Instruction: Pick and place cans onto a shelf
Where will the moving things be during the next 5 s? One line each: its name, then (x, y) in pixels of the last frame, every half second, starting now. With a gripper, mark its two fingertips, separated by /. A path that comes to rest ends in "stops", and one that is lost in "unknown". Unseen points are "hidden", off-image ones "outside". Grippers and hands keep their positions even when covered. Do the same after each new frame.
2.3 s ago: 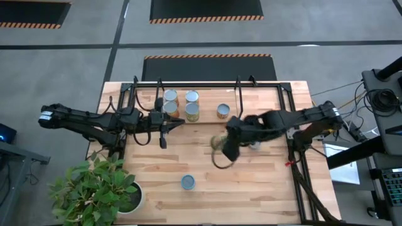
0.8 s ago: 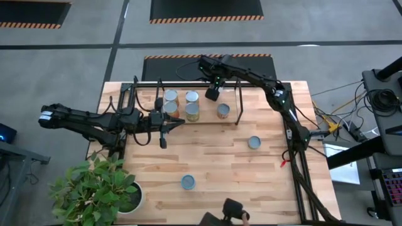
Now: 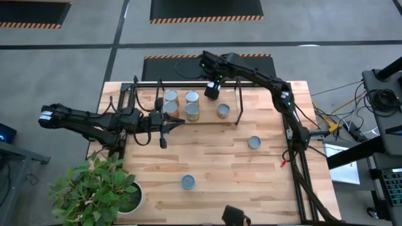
robot's left gripper: (185, 121)/(185, 121) (192, 124)/(192, 124) (205, 105)/(205, 105) (208, 93)/(208, 93) (211, 81)/(211, 81) (213, 83)/(213, 83) (211, 85)/(211, 85) (209, 87)/(209, 87) (208, 87)/(208, 87) (207, 84)/(207, 84) (206, 84)/(206, 84)
robot's right gripper: (209, 90)/(214, 78) (210, 85)/(212, 76) (215, 76)/(215, 74) (223, 81)/(223, 81) (218, 81)/(218, 81) (216, 84)/(216, 84) (216, 86)/(216, 86) (216, 85)/(216, 85) (211, 80)/(211, 80) (213, 85)/(213, 85) (213, 85)/(213, 85)

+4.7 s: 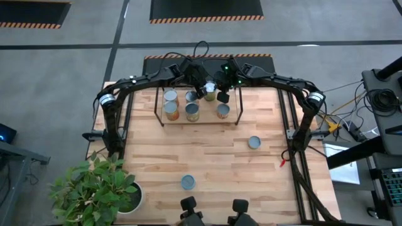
green-labelled can: (210, 92) (210, 91) (209, 90) (208, 90) (208, 90) (205, 89) (201, 89) (197, 89) (195, 89) stops
robot's left gripper: (206, 83)/(206, 83) (206, 85)/(206, 85) (204, 87)/(204, 87) (205, 86)/(205, 86) (209, 84)/(209, 84) (204, 84)/(204, 84) (200, 84)/(200, 84) (196, 84)/(196, 84) (193, 85)/(193, 85) stops
robot's right gripper: (213, 85)/(213, 85) (213, 85)/(213, 85) (212, 83)/(212, 83) (212, 81)/(212, 81) (217, 78)/(217, 78) (223, 81)/(223, 81) (225, 84)/(225, 84) stops

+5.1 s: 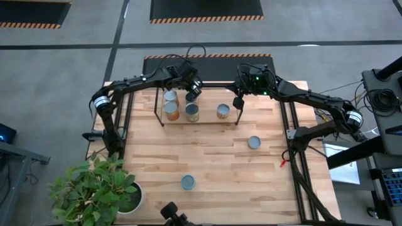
can with blue-grey lid: (188, 182) (188, 182) (188, 182) (188, 182) (188, 182) (188, 182) (188, 182) (188, 182) (188, 180) (195, 158) (211, 110)
robot's left gripper: (192, 83)/(192, 83) (201, 91)/(201, 91) (205, 113)/(205, 113) (199, 115)/(199, 115) (198, 123)/(198, 123) (198, 138)/(198, 138) (194, 135)/(194, 135) (191, 133)/(191, 133) stops
robot's right gripper: (225, 84)/(225, 84) (225, 85)/(225, 85) (226, 106)/(226, 106) (241, 135)/(241, 135) (228, 143)/(228, 143) (207, 166)/(207, 165) (198, 176)/(197, 166) (194, 188)/(189, 173) (188, 188)/(185, 174) (194, 172)/(191, 160) (209, 114)/(213, 104)

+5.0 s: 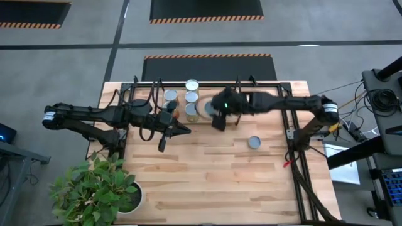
can with blue-grey lid: (211, 110) (217, 92) (217, 95) (217, 97) (217, 98) (217, 98) (220, 98) stops
robot's right gripper: (209, 114)/(213, 104) (215, 93)/(219, 83) (214, 96)/(219, 87) (215, 99)/(219, 89) (216, 94)/(218, 84) (214, 90)/(214, 90) (217, 94)/(217, 93) (218, 93)/(218, 93) (218, 93)/(218, 93) (236, 137)/(236, 137) (252, 147)/(253, 147)

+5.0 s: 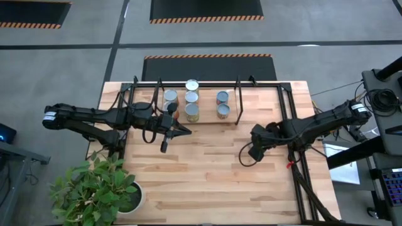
robot's right gripper: (252, 147)/(253, 147) (248, 151)/(256, 142) (247, 151)/(257, 141) (245, 150)/(252, 142) (242, 149)/(249, 142) (218, 142)/(222, 131) (208, 120)/(210, 108) (207, 119)/(207, 108) stops

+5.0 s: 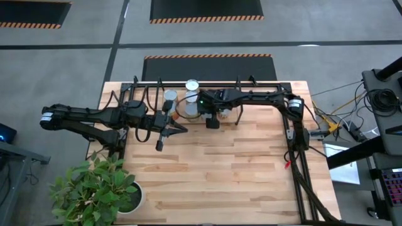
robot's left gripper: (188, 130)/(188, 130) (187, 131)/(187, 131) (187, 131)/(187, 131) (175, 126)/(175, 126) (167, 132)/(167, 132) (164, 138)/(164, 138) (158, 136)/(158, 136) (158, 137)/(158, 137) (160, 139)/(160, 139) stops
robot's right gripper: (205, 118)/(205, 106) (211, 113)/(212, 103) (216, 107)/(216, 105) (225, 105)/(225, 105) (231, 110)/(231, 109) (233, 110)/(233, 110) (237, 107)/(237, 107) (244, 107)/(244, 107) (251, 111)/(251, 111) (253, 116)/(253, 116) (259, 118)/(259, 118)

